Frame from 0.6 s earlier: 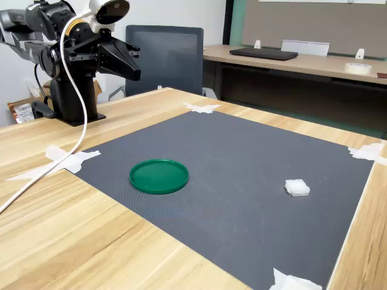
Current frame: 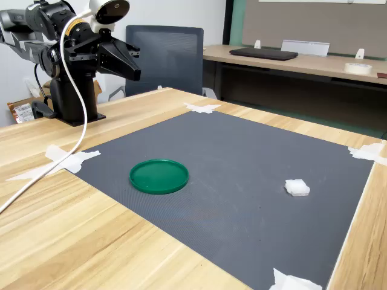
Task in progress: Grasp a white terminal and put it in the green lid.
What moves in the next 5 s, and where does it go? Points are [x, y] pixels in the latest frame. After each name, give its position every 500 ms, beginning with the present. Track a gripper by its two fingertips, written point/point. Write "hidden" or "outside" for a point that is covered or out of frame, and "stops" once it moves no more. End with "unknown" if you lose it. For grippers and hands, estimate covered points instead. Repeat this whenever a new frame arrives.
gripper: [137, 78]/[137, 78] [137, 76]/[137, 76] [152, 48]/[152, 48] [167, 69]/[167, 69] [184, 64]/[180, 65] [228, 74]/[229, 73] [267, 93]/[288, 102] [281, 129]/[305, 146] [278, 164]/[298, 187] [281, 175]/[300, 196] [283, 183]/[293, 194]

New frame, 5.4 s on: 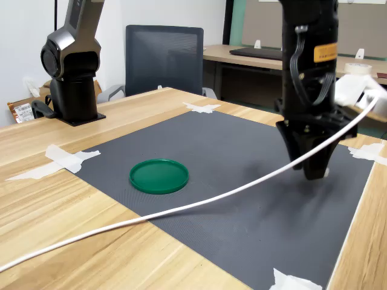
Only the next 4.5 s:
white terminal block: [316, 170] [298, 114] [237, 118] [165, 136] [155, 151] [159, 158] [159, 171] stops
gripper: [302, 167]/[313, 177] [291, 109]/[301, 112] [204, 124]/[207, 129] [152, 136]/[150, 143] [148, 149]/[148, 157] [151, 155]/[152, 164] [163, 145]/[163, 154] [206, 13]/[205, 13] outside outside

